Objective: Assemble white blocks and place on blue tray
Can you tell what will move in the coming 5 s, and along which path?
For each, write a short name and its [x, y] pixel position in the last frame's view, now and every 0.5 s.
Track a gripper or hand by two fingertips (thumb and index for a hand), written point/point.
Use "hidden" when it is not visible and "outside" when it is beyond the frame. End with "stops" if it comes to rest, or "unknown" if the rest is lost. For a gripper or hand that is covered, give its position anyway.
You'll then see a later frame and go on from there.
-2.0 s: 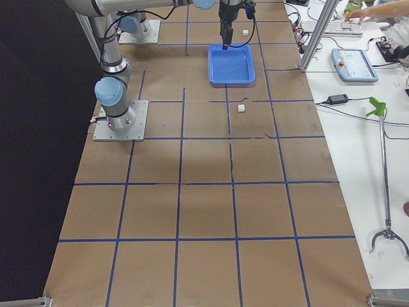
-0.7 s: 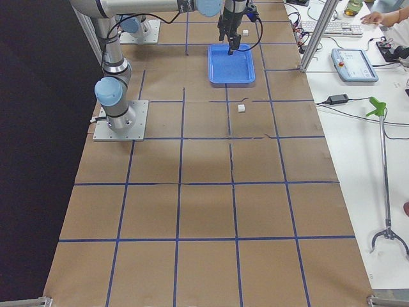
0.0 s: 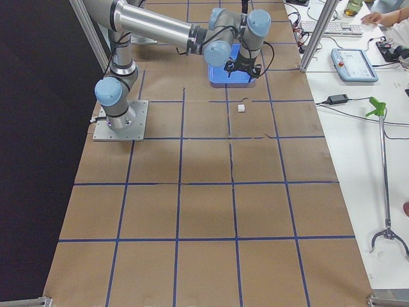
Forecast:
white block: hidden hidden [245, 33] [245, 33] [240, 40] [234, 48] [229, 55] hidden hidden hidden hidden
left gripper: [251, 81]/[229, 76] [248, 97]/[233, 95] [246, 109]/[236, 109] [245, 109]/[238, 109] [245, 108]/[238, 107] [246, 107]/[239, 106] [245, 103]/[238, 103] [239, 93]/[233, 92] [234, 83]/[227, 82] [233, 76]/[226, 76] [232, 69]/[225, 69]
right gripper: outside outside [246, 34]/[246, 30] [246, 34]/[246, 30] [242, 41]/[239, 39] [237, 49]/[232, 48] [233, 56]/[226, 56] [232, 59]/[225, 59] [231, 61]/[224, 61] outside outside

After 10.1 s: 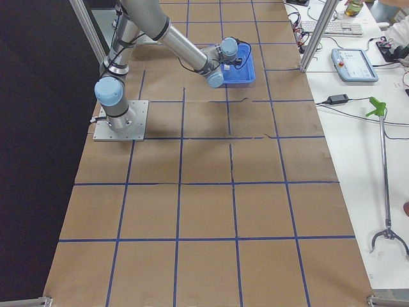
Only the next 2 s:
left gripper: [233, 65]/[222, 64] [239, 62]/[226, 57] [244, 60]/[230, 51] [233, 58]/[226, 49] [222, 55]/[222, 47]
human hand: outside outside [352, 10]/[344, 5] [352, 16]/[343, 11] [352, 21]/[341, 18]

